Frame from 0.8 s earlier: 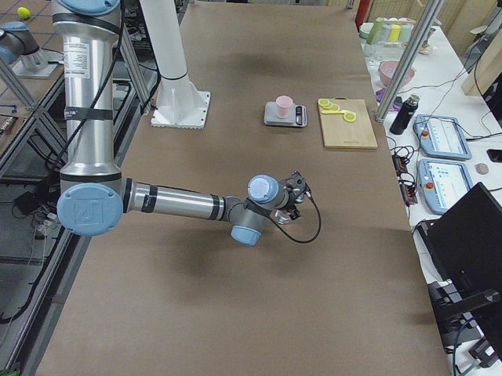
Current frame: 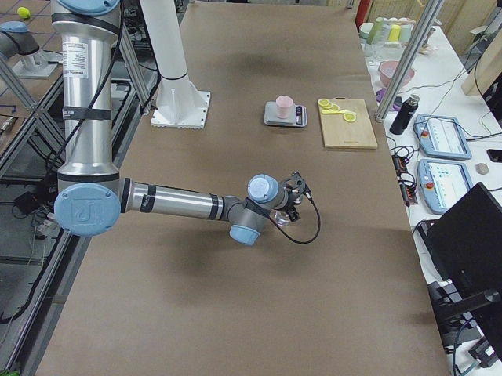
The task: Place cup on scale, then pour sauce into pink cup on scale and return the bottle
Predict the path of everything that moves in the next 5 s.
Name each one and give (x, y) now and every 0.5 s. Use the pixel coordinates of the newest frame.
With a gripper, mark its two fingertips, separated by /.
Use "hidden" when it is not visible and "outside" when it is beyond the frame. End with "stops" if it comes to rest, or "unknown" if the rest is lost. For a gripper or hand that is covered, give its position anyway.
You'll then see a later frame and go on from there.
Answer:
robot's right gripper: (287, 200)/(297, 214) (287, 197)/(297, 215) (285, 193)/(297, 212) (277, 191)/(289, 211) (272, 193)/(283, 213) (272, 194)/(283, 214) (272, 196)/(283, 216) (267, 195)/(277, 217) (262, 197)/(271, 219) (255, 204)/(262, 227) (251, 213)/(257, 238)

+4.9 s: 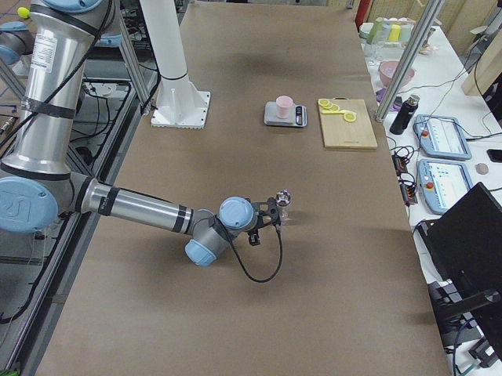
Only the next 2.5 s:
robot's right gripper: (251, 212)/(257, 236) (265, 223)/(268, 249) (296, 227)/(299, 253) (323, 239)/(326, 267) (315, 246)/(318, 274) (303, 252)/(306, 280)

